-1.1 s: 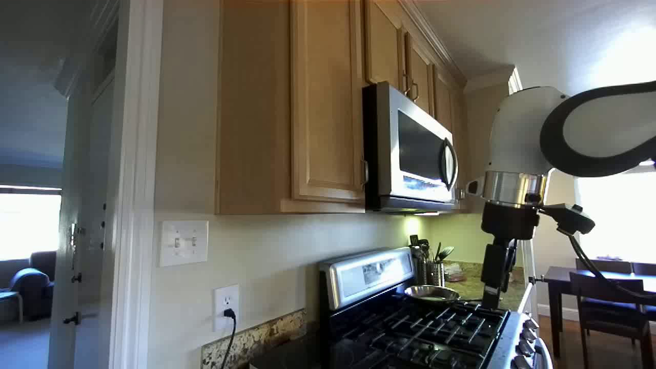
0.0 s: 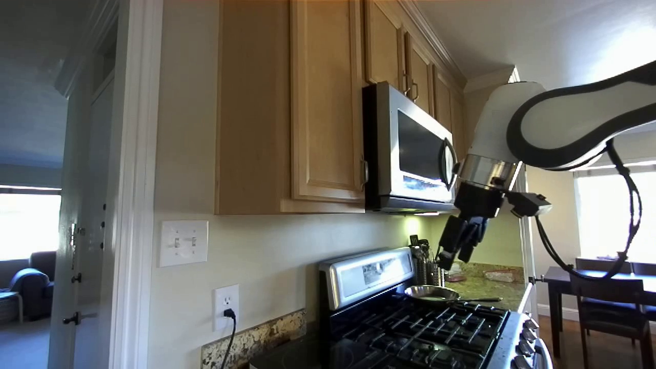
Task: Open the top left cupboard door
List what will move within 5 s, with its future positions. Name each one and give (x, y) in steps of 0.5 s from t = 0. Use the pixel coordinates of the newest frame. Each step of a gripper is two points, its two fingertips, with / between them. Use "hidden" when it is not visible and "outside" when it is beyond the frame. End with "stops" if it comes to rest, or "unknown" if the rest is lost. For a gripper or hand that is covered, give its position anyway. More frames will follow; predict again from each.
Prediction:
gripper: (461, 260)/(444, 268) (419, 235)/(399, 239) (417, 235)/(397, 238) (413, 225)/(392, 227) (399, 194)/(378, 194) (389, 177)/(369, 176) (379, 176)/(360, 177) (365, 184)/(352, 185) (365, 183)/(360, 184) (365, 183)/(361, 184) (372, 182)/(368, 182)

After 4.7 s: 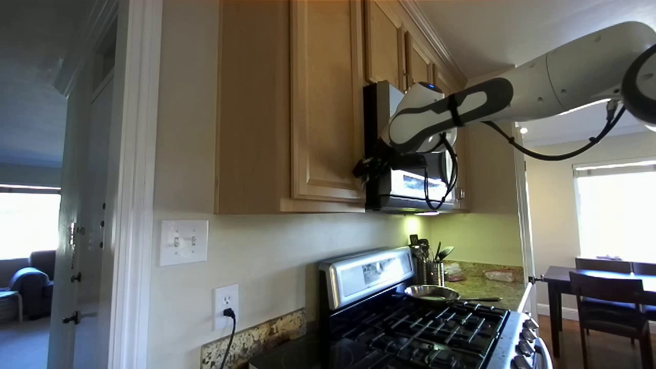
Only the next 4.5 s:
wooden cupboard door: (328, 96) (334, 96) (344, 95) (352, 95) (354, 95) (355, 94) stops
gripper: (366, 183)/(362, 183) (376, 181)/(372, 181) (391, 177)/(387, 178) (402, 173)/(397, 176) (408, 161)/(396, 167) (435, 128)/(422, 130) (453, 150)/(438, 152) (447, 169)/(429, 169) (429, 168)/(410, 165) (401, 175)/(386, 170)

